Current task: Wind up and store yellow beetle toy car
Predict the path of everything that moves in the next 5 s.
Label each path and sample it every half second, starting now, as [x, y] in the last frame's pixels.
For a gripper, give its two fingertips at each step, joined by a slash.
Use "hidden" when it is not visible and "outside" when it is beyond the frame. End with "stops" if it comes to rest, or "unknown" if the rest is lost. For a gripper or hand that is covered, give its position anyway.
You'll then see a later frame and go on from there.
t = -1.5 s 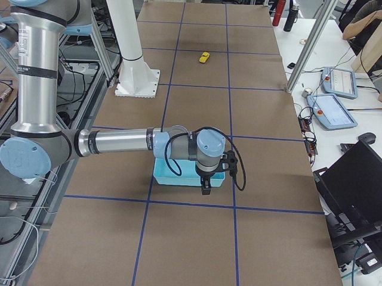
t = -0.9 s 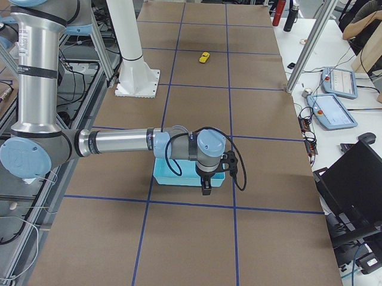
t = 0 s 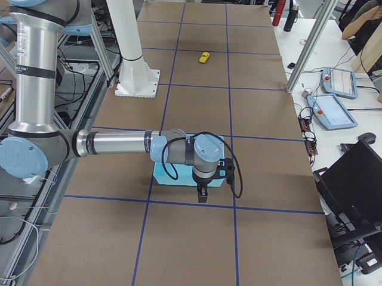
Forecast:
robot's left gripper: outside/[220, 3] outside/[226, 1] [227, 7]/[222, 10] [217, 24]/[207, 27] [205, 40]/[193, 42] [202, 45]/[190, 45] [202, 50]/[191, 47] [207, 56]/[196, 53] [210, 58]/[199, 56] stops
robot's right gripper: [199, 178]/[200, 199] [199, 179]/[200, 200] [198, 180]/[198, 202] [195, 184]/[195, 206] [195, 187]/[194, 209] stops

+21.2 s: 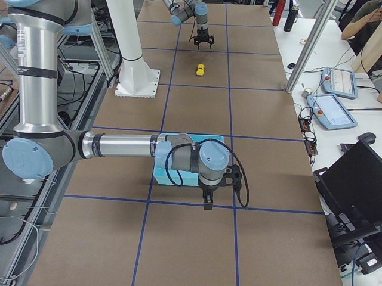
robot's left gripper: [211, 50]/[200, 51] [211, 50]/[200, 51] [211, 49]/[200, 50] [215, 43]/[204, 44] [222, 25]/[211, 28] [223, 8]/[215, 12] outside/[215, 1] outside stops
robot's right gripper: [206, 183]/[206, 205] [210, 178]/[211, 200] [220, 167]/[224, 188] [230, 157]/[236, 177] [233, 139]/[242, 157] [232, 121]/[244, 136] [228, 108]/[241, 120] [225, 104]/[240, 113] [228, 104]/[243, 111] [233, 98]/[248, 104] [228, 88]/[243, 93]

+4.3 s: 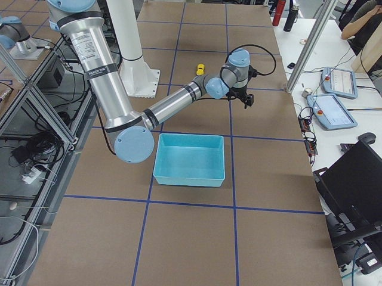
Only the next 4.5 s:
robot's right gripper: [230, 101]/[245, 108] [232, 93]/[247, 99] [221, 76]/[236, 79] [209, 65]/[223, 66] [201, 62]/[214, 63] [197, 64]/[209, 65] [194, 66]/[206, 67] [194, 67]/[206, 68] [195, 67]/[206, 68] [198, 66]/[203, 66]

